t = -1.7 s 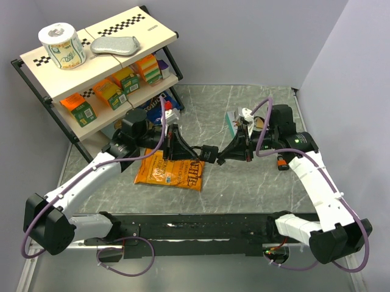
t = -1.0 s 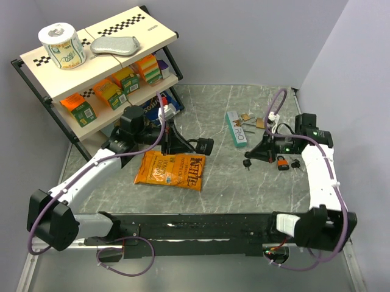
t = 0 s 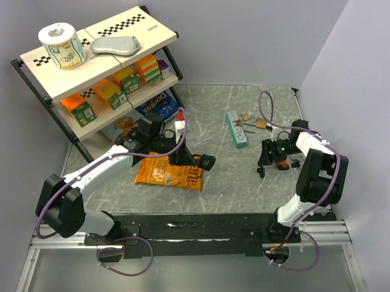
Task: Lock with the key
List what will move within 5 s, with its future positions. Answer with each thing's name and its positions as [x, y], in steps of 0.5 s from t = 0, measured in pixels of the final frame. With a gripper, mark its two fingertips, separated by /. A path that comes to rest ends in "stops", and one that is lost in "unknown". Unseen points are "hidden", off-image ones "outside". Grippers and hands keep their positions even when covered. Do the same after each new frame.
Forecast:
black padlock: [204, 161] [209, 166] [212, 168] [214, 167] [226, 169] [236, 173] [236, 171] stops
robot's left gripper: [196, 163]/[196, 164] [201, 169]/[201, 169] [205, 167]/[205, 167] [205, 166]/[205, 166] [189, 148]/[196, 154] [179, 135]/[191, 142] [177, 133]/[189, 141] [177, 128]/[189, 137] [186, 125]/[194, 140] [189, 129]/[196, 141] [190, 129]/[196, 140]
robot's right gripper: [258, 164]/[267, 162] [234, 158]/[243, 140] [211, 177]/[214, 156] [209, 170]/[211, 159] [225, 172]/[232, 164] [231, 176]/[241, 173] [229, 172]/[241, 171] [227, 149]/[243, 145] [259, 119]/[269, 108] [257, 127]/[266, 118] [256, 127]/[266, 117]

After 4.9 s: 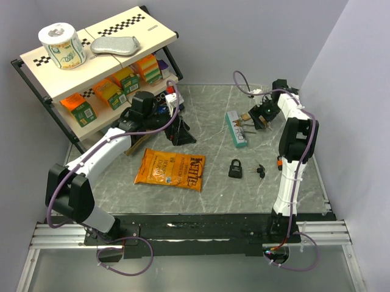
large long-shackle brass padlock: [256, 125] [256, 125] [256, 126] [256, 129] [256, 133] [259, 135] [264, 133] [263, 128] [260, 136] [258, 139] [257, 140]
small silver keys: [269, 127] [269, 128] [270, 129] [270, 133] [270, 137] hidden hidden hidden [273, 144] stops
robot's right gripper: [256, 129]/[266, 119] [255, 125]/[264, 115] [255, 128]/[262, 121] [259, 133]/[265, 125] [261, 143]/[268, 133] [264, 142]/[270, 135] [271, 137]/[278, 131] [268, 130]/[275, 124] [264, 143]/[271, 137] [263, 146]/[269, 139] [262, 146]/[268, 139]

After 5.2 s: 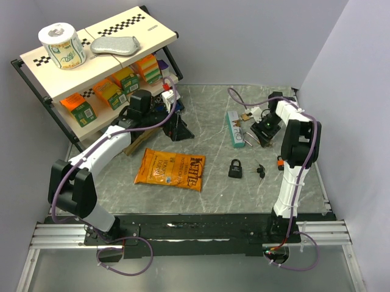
large long-shackle brass padlock: [257, 140] [258, 140] [258, 139] [257, 128] [224, 142] [211, 154] [208, 158] [207, 149] [207, 141] stops
small silver keys: [271, 146] [272, 146] [272, 146] hidden hidden hidden [225, 167] [224, 156] [224, 145] [224, 148] [224, 154]
robot's left gripper: [186, 126]/[194, 136] [185, 125]/[192, 135] [184, 125]/[191, 135] [184, 125]/[191, 136] [188, 129]/[189, 146] [193, 151]/[192, 165] [192, 157]/[192, 161] [191, 151]/[191, 151] [191, 143]/[191, 143] [191, 141]/[191, 141] [192, 144]/[192, 144]
robot's right gripper: [262, 146]/[268, 139] [260, 148]/[268, 139] [262, 146]/[269, 139] [265, 134]/[273, 127] [229, 151]/[233, 142] [215, 166]/[215, 156] [214, 167]/[215, 156] [219, 162]/[220, 145] [217, 155]/[220, 135] [210, 148]/[210, 144] [209, 152]/[209, 148]

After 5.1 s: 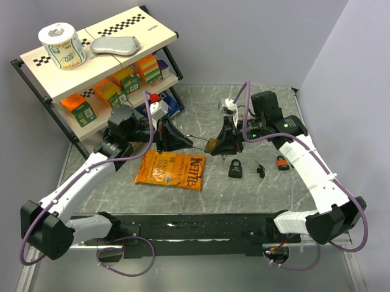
large long-shackle brass padlock: [206, 144] [207, 142] [209, 143] [214, 151] [212, 151] [209, 151] [206, 151] [204, 143] stops
small silver keys: [224, 155] [225, 152] [228, 154] [231, 160] [228, 160] [225, 159] [222, 158] [241, 156] [281, 142] [291, 137] [292, 134]
robot's left gripper: [193, 145]/[193, 145] [198, 144]/[198, 144] [200, 145]/[200, 145] [205, 152]/[205, 152] [194, 151]/[194, 151] [193, 151]/[193, 151] [194, 150]/[194, 150] [192, 143]/[192, 143] stops
robot's right gripper: [209, 152]/[209, 149] [208, 150]/[208, 147] [208, 150]/[208, 147] [205, 154]/[205, 151] [215, 154]/[216, 137] [219, 161]/[219, 146] [220, 157]/[220, 157] [240, 153]/[240, 153] [283, 140]/[283, 140] [292, 133]/[292, 133] [288, 130]/[299, 129]

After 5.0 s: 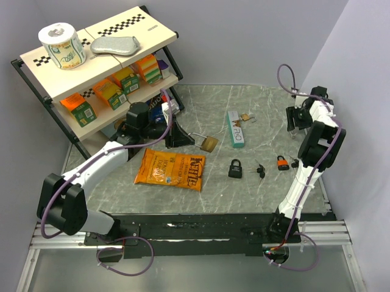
large long-shackle brass padlock: [205, 142] [204, 143] [207, 145] [208, 146] [207, 145] [207, 145] [230, 137] [268, 134] [282, 134] stops
robot's left gripper: [194, 142]/[194, 142] [195, 142]/[195, 142] [199, 146]/[199, 146] [198, 146]/[198, 146] [198, 146]/[198, 146] [198, 144]/[199, 144] [187, 135]/[194, 141] [182, 133]/[191, 140] [181, 132]/[190, 137] [181, 130]/[190, 135] [180, 129]/[189, 134]
robot's right gripper: [288, 131]/[299, 129] [251, 125]/[265, 113] [213, 152]/[219, 131] [208, 156]/[212, 139] [207, 157]/[213, 136] [208, 153]/[212, 139] [239, 141]/[248, 132] [275, 138]/[287, 138] [276, 137]/[287, 137] [276, 139]/[289, 139] [274, 136]/[288, 136]

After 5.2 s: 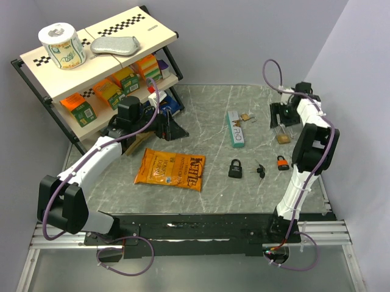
small brass padlock with keys: [246, 118] [246, 118] [246, 118] [246, 118] [247, 118] [251, 115] [252, 111] [232, 98] [202, 120] [196, 136] [195, 141]
robot's left gripper: [179, 129]/[188, 134] [177, 127]/[186, 132] [176, 127]/[185, 132] [175, 127]/[185, 131] [173, 127]/[183, 131] [173, 126]/[183, 130] [174, 120]/[183, 125] [182, 109]/[191, 117] [185, 116]/[192, 136] [191, 128]/[194, 150] [192, 134]/[194, 153]
robot's right gripper: [270, 127]/[284, 126] [248, 112]/[259, 110] [245, 118]/[255, 115] [239, 117]/[248, 114] [240, 118]/[248, 116] [244, 119]/[249, 117] [251, 109]/[256, 108] [229, 90]/[232, 92] [200, 115]/[199, 116] [193, 131]/[191, 132] [193, 137]/[190, 137]

